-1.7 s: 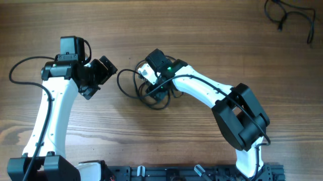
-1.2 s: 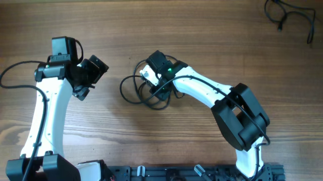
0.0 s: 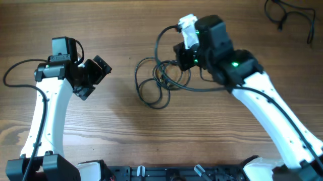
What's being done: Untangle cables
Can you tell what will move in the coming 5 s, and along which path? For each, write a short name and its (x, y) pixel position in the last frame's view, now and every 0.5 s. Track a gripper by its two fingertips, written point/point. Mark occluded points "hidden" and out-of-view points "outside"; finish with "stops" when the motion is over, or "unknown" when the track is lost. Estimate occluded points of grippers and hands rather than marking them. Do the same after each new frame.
black cable with silver plug: (171, 74) (171, 74) (171, 74) (172, 69) (174, 67) (172, 67) (173, 69) (180, 66) (183, 64) (182, 49) (175, 35)
robot's left gripper: (94, 89)/(110, 70) (95, 88)/(112, 69) (95, 87)/(111, 68) (95, 87)/(111, 68) (95, 86)/(111, 68) (95, 86)/(111, 68) (95, 86)/(111, 68) (95, 86)/(111, 68) (95, 87)/(111, 68) (95, 86)/(111, 68) (107, 81)/(124, 66)
robot's right gripper: (174, 49)/(176, 48) (157, 98)/(166, 88) (158, 94)/(163, 86) (160, 87)/(171, 77) (196, 63)/(210, 67) (187, 70)/(200, 74) (192, 73)/(193, 73) (205, 39)/(205, 39) (188, 58)/(200, 61) (191, 63)/(192, 63) (191, 29)/(191, 29)

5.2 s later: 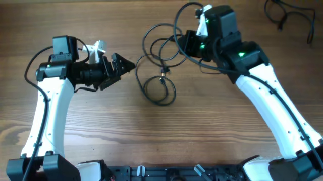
black cable with silver plug: (164, 48) (156, 63) (153, 71) (148, 69) (171, 68) (184, 56) (160, 52) (162, 52) (177, 47) (197, 45) (233, 54)
robot's left gripper: (121, 77)/(134, 66) (129, 72)/(146, 66) (127, 69)/(128, 68) (122, 68)/(137, 62) (115, 73)/(120, 70) (121, 71)/(131, 65) (140, 72)/(150, 56) (127, 68)/(127, 68) (102, 76)/(102, 76) (117, 57)/(117, 57) (108, 63)/(114, 51)
robot's right gripper: (179, 41)/(179, 41) (168, 57)/(168, 57) (172, 61)/(172, 61) (153, 59)/(154, 59) (189, 60)/(190, 60) (204, 34)/(204, 34) (170, 39)/(170, 39) (167, 46)/(167, 46) (216, 30)/(217, 30) (250, 30)/(250, 30) (261, 25)/(262, 25)

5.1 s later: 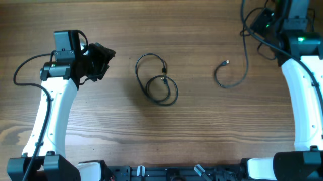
black cable with silver plug: (240, 56) (277, 44) (285, 51) (289, 54) (293, 56) stops
black cable with gold plugs: (156, 81) (156, 81) (156, 81) (156, 81) (156, 81) (156, 81) (156, 81) (157, 82) (166, 111) (169, 115) (171, 118)
robot's left gripper: (109, 65)/(114, 52) (108, 68)/(115, 54) (108, 68)/(115, 54) (106, 72)/(115, 54) (92, 87)/(105, 65) (86, 93)/(98, 71) (86, 93)/(98, 71) (86, 93)/(99, 71) (124, 84)/(143, 69) (123, 97)/(144, 85) (131, 109)/(153, 105)
robot's right gripper: (267, 19)/(267, 19) outside (322, 43)/outside (289, 30)/(307, 46) (170, 72)/(190, 67) (146, 98)/(154, 94) (149, 97)/(152, 96) (151, 90)/(151, 90) (152, 55)/(153, 55) (168, 93)/(195, 91) (194, 80)/(221, 82)

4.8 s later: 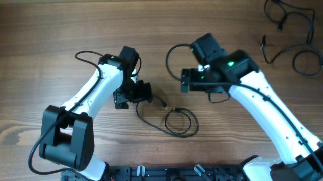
black cable with gold plugs: (171, 118) (170, 114) (166, 98) (166, 98) (167, 92) (175, 82) (206, 85) (259, 99) (274, 107) (279, 101) (284, 91)
robot's left gripper: (129, 107)/(151, 101) (142, 106)/(147, 105) (133, 91)/(133, 91) (133, 90)/(133, 90) (133, 90)/(133, 90) (118, 89)/(118, 89) (104, 86)/(104, 86) (115, 99)/(127, 84) stops
robot's right gripper: (184, 85)/(211, 85) (193, 91)/(220, 91) (180, 101)/(197, 101) (176, 102)/(196, 108) (183, 102)/(183, 102) (259, 57)/(259, 57) (286, 66)/(286, 66) outside (314, 81)/outside (249, 92)/(263, 110) (243, 93)/(250, 102)

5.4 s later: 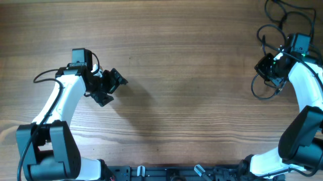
black cable with gold plugs: (288, 83) (287, 90) (285, 89) (288, 87) stops
robot's right gripper: (258, 71)/(258, 72) (262, 86)/(264, 89) (259, 61)/(279, 80) (233, 102)/(258, 113) (225, 118)/(248, 121) (214, 129)/(237, 125) (216, 118)/(240, 111) (220, 114)/(247, 92) (212, 109)/(237, 91) (219, 102)/(247, 86) (223, 97)/(251, 88)

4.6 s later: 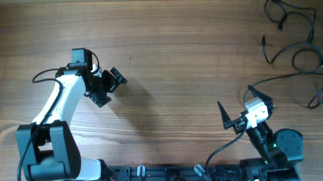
robot's left gripper: (112, 99)/(127, 81) (112, 98)/(127, 81) (112, 98)/(127, 81) (112, 98)/(127, 81) (112, 98)/(127, 81) (112, 98)/(127, 81) (112, 98)/(127, 81) (111, 99)/(126, 82) (100, 102)/(120, 91) (95, 108)/(119, 106) (97, 108)/(120, 108)
robot's right gripper: (219, 101)/(248, 86) (223, 96)/(251, 88) (229, 94)/(257, 90) (232, 93)/(260, 91) stops

